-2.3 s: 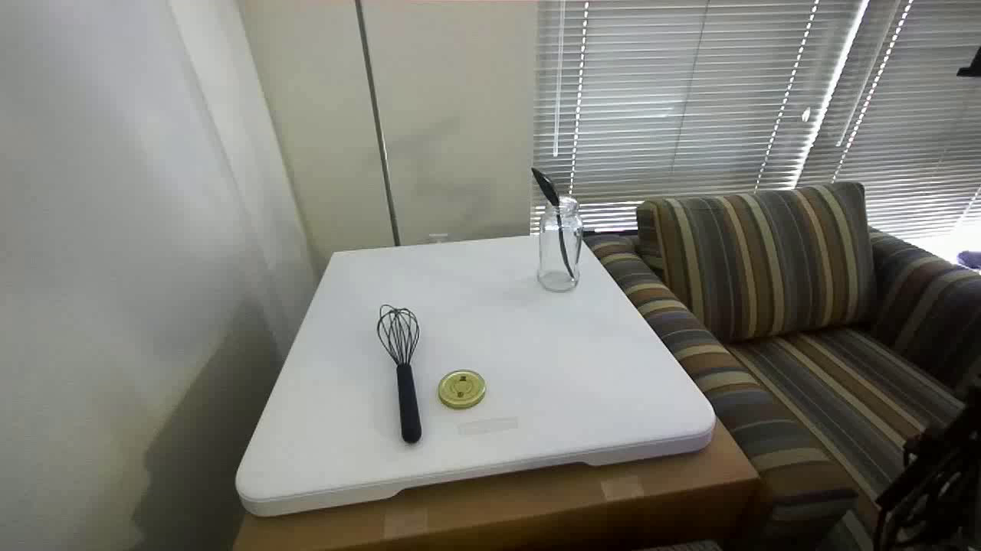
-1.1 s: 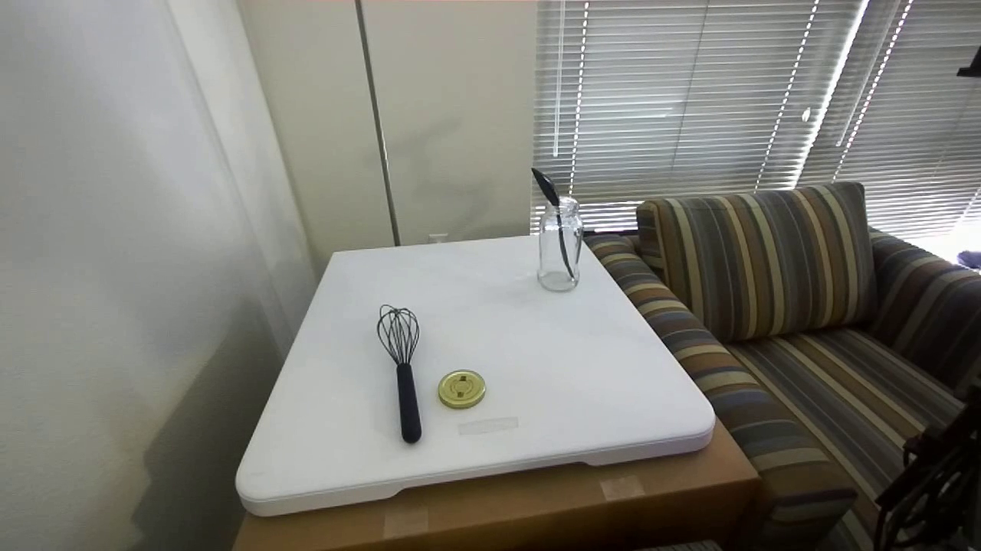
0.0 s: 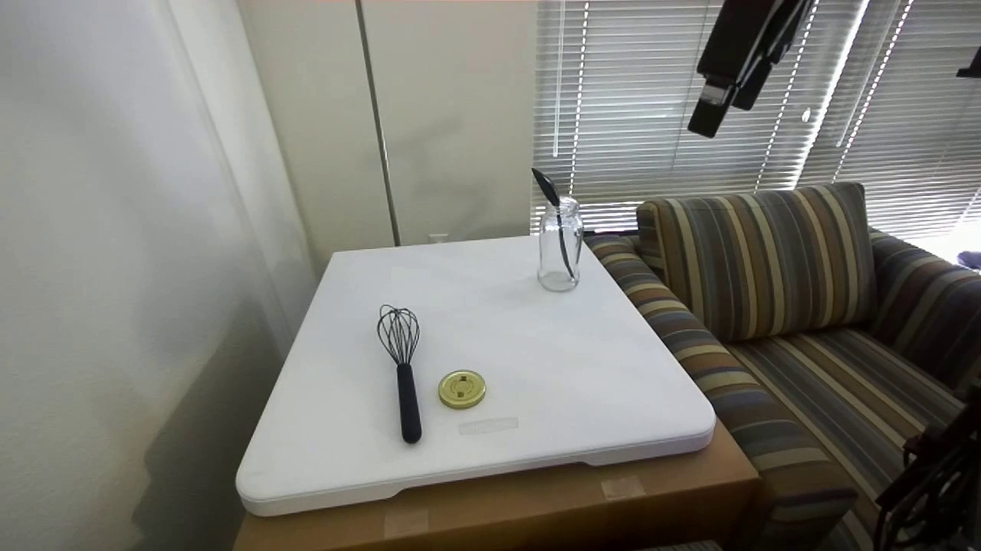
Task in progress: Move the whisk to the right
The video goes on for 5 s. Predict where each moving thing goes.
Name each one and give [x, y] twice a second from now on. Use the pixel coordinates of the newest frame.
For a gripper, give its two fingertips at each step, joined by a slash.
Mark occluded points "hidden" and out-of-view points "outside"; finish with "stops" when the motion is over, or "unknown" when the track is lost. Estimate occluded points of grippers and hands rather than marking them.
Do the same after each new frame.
gripper: [733, 100]/[701, 125] [727, 108]/[684, 130] [654, 165]/[584, 175] [576, 193]/[501, 196] [547, 198]/[474, 204] [467, 233]/[397, 244] [438, 290]/[367, 306] [437, 314]/[369, 329] [441, 352]/[373, 371] [448, 383]/[385, 403] [435, 375]/[374, 391]

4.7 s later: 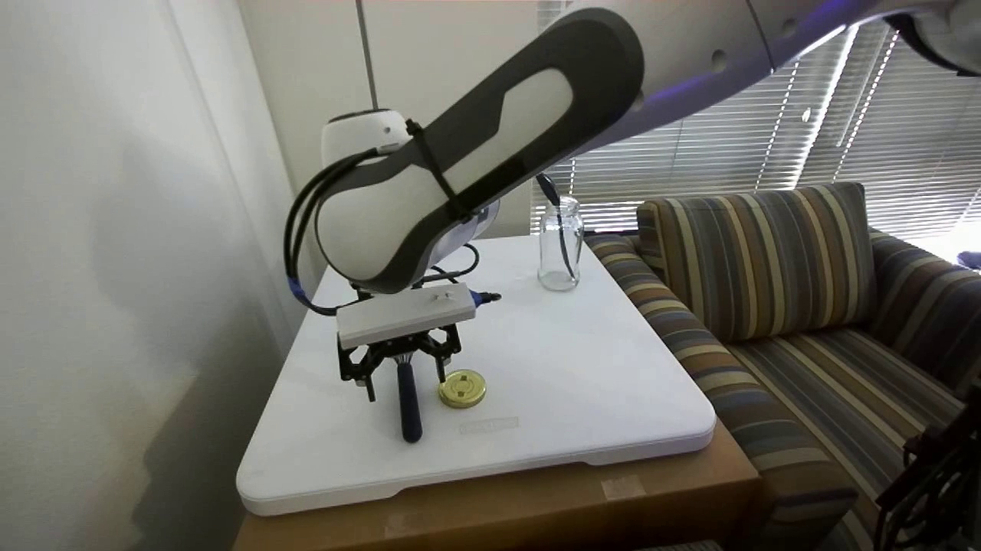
black wire whisk: [402, 372] [402, 372] [402, 372] [400, 362] [394, 331] [459, 307] [483, 307] [494, 315] [507, 315] stops
gripper: [439, 378]/[377, 396] [430, 386]/[383, 399] [413, 390]/[397, 395] [416, 380]/[401, 386] [416, 345]/[404, 353] [486, 312]/[478, 324] [513, 301]/[510, 313] [516, 320]/[510, 331] [528, 323]/[520, 333] stops

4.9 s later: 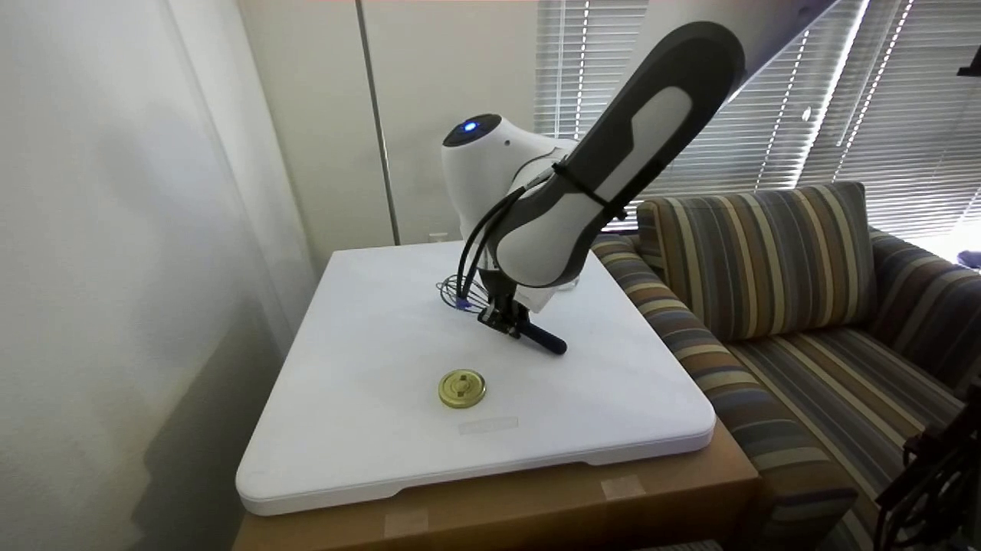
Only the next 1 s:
gripper: [522, 325]/[514, 335] [531, 314]/[508, 343] [518, 271]/[485, 314]

